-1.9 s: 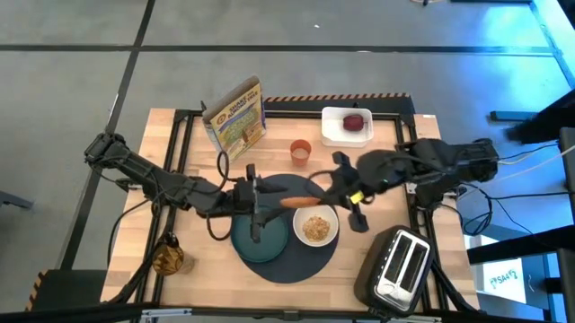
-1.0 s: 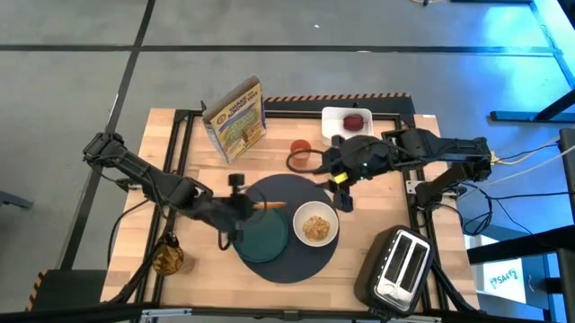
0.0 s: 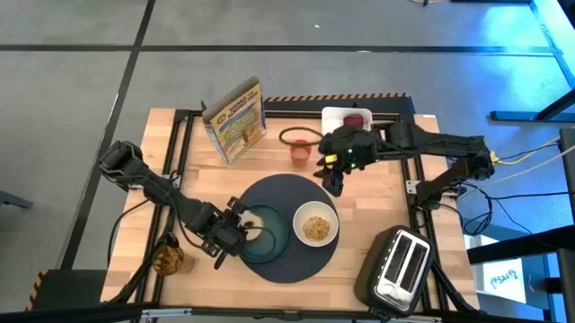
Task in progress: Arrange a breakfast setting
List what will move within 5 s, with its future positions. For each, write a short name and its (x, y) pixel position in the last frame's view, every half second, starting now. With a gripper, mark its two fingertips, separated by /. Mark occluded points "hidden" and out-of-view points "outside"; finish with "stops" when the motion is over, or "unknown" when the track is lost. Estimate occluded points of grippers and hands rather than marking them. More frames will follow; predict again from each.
red apple: (353, 123) (353, 123) (353, 123) (353, 123) (353, 123) (345, 124) (333, 125) (320, 125) stops
white rectangular container: (347, 127) (347, 127) (347, 127) (347, 127) (346, 127) (340, 128) (331, 130) (322, 131) stops
robot's left gripper: (237, 224)/(233, 231) (261, 204)/(261, 217) (310, 128)/(317, 135) (327, 116)/(336, 122) (325, 125)/(332, 130) (323, 126)/(325, 128) (308, 122)/(308, 122) (308, 113)/(308, 113) (308, 103)/(308, 104) (281, 90)/(282, 91) (262, 75)/(264, 79)
robot's right gripper: (314, 175)/(317, 166) (334, 148)/(342, 142) (355, 131)/(363, 128) (364, 127)/(374, 125) (364, 127)/(373, 126) (360, 125)/(370, 125) (343, 121)/(352, 121) (342, 121)/(351, 119) (327, 130)/(334, 127) (316, 122)/(323, 121) (314, 115)/(321, 110)

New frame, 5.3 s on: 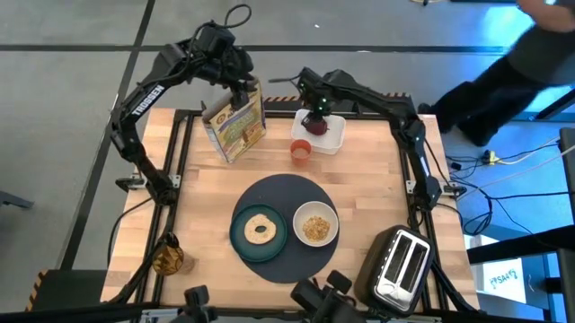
robot's left gripper: (254, 80)/(257, 89) (256, 75)/(259, 87) (256, 71)/(260, 86) (254, 68)/(260, 87) (251, 65)/(258, 85) (240, 66)/(247, 84) (238, 69)/(245, 87) (227, 63)/(234, 82) stops
robot's right gripper: (315, 120)/(320, 114) (315, 132)/(319, 121) (317, 134)/(321, 121) (318, 138)/(324, 120) (314, 137)/(322, 121) (299, 137)/(306, 124) (295, 140)/(301, 128) (307, 124)/(318, 116) (314, 130)/(322, 120) (312, 139)/(321, 125) (313, 140)/(320, 130)

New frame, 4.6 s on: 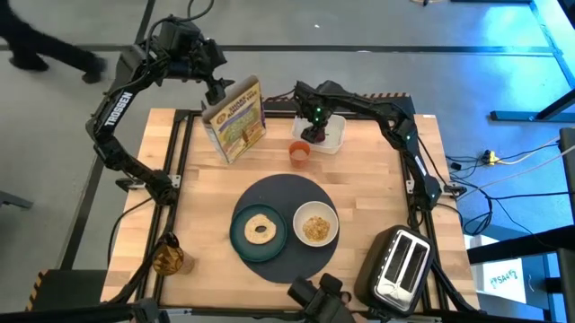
red apple: (314, 134) (316, 135) (302, 111) (286, 87) (261, 92) (234, 104) (234, 110) (240, 113) stops
robot's left gripper: (227, 63)/(234, 82) (224, 61)/(233, 80) (223, 61)/(232, 79) (233, 74)/(244, 90) (248, 96)/(255, 111) (227, 123)/(232, 138) (228, 134)/(231, 152) (225, 121)/(235, 137) (233, 128)/(239, 137) (240, 126)/(244, 134) (244, 130)/(245, 131)
robot's right gripper: (311, 139)/(319, 125) (314, 139)/(321, 130) (307, 114)/(315, 106) (290, 89)/(294, 87) (276, 81)/(268, 79) (236, 102)/(237, 99) (237, 117)/(244, 117) (244, 115)/(250, 117) (245, 112)/(250, 111) stops

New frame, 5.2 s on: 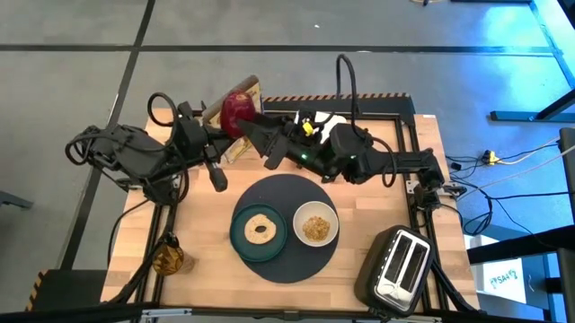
red apple: (238, 114) (243, 127) (252, 162) (257, 218) (258, 244) (260, 249) stops
robot's left gripper: (244, 130)/(244, 131) (242, 139)/(242, 139) (243, 172)/(243, 173) (251, 231)/(251, 231) (247, 253)/(247, 254) (246, 255)/(246, 258) (245, 234)/(247, 241) (245, 183)/(247, 190) (245, 159)/(247, 166) (245, 155)/(247, 162) (245, 154)/(248, 161)
robot's right gripper: (238, 121)/(244, 113) (247, 138)/(260, 120) (282, 180)/(294, 165) (310, 172)/(323, 156) (328, 177)/(339, 155) (330, 167)/(341, 143) (311, 154)/(322, 134) (303, 140)/(314, 130) (302, 150)/(308, 144) (301, 150)/(301, 150) (295, 150)/(295, 150)

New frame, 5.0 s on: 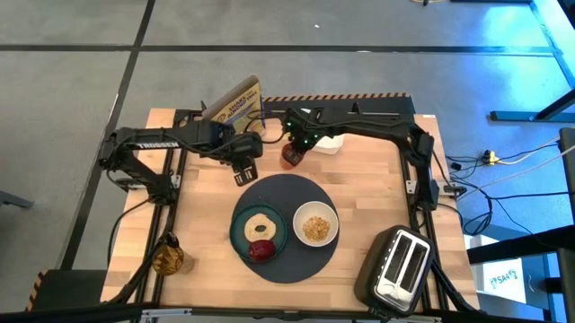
orange cup: (291, 156) (285, 187) (288, 192) stops
amber utensil holder: (172, 260) (172, 260) (172, 260) (172, 260) (172, 260) (172, 260) (172, 260) (171, 238) (169, 237) stops
dark metal spoon: (173, 249) (173, 249) (173, 249) (173, 249) (173, 249) (173, 249) (173, 249) (168, 236) (164, 234) (160, 233) (158, 229)
robot's left gripper: (245, 154)/(248, 161) (232, 160)/(236, 166) (219, 173)/(223, 180) (196, 206)/(197, 213) (177, 227)/(175, 234) (174, 233)/(172, 240) (171, 237)/(170, 240) (168, 239)/(168, 239) (159, 238)/(159, 238) (154, 232)/(154, 232) (147, 225)/(147, 226)
robot's right gripper: (295, 150)/(295, 150) (288, 176)/(288, 176) (291, 185)/(291, 185) (288, 190)/(292, 182) (280, 185)/(285, 172) (275, 184)/(280, 171) (275, 181)/(280, 168) (275, 175)/(281, 163) (275, 178)/(280, 166) stops

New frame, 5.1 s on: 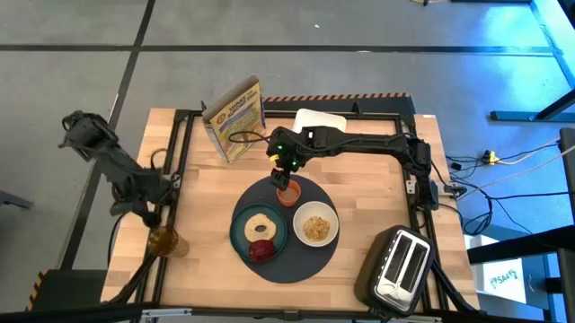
amber utensil holder: (167, 242) (179, 231) (184, 226) stops
dark metal spoon: (157, 228) (157, 211) (167, 192) (198, 205) (247, 212) (270, 214) (270, 215) (262, 200) (250, 173) (249, 136) (248, 98)
robot's left gripper: (149, 221)/(149, 221) (138, 199)/(138, 199) (137, 182)/(137, 182) (163, 188)/(163, 188) (215, 216)/(215, 216) (231, 211)/(231, 211) (232, 210)/(232, 210) (236, 201)/(234, 203) (221, 149)/(222, 161) (208, 126)/(212, 135) (225, 120)/(232, 125)
robot's right gripper: (271, 179)/(277, 167) (268, 182)/(274, 171) (252, 168)/(256, 157) (259, 179)/(252, 171) (272, 197)/(267, 197) (278, 218)/(276, 214) (280, 222)/(280, 221) (275, 219)/(275, 219) (257, 176)/(257, 176) (252, 135)/(252, 135) (250, 108)/(250, 108)

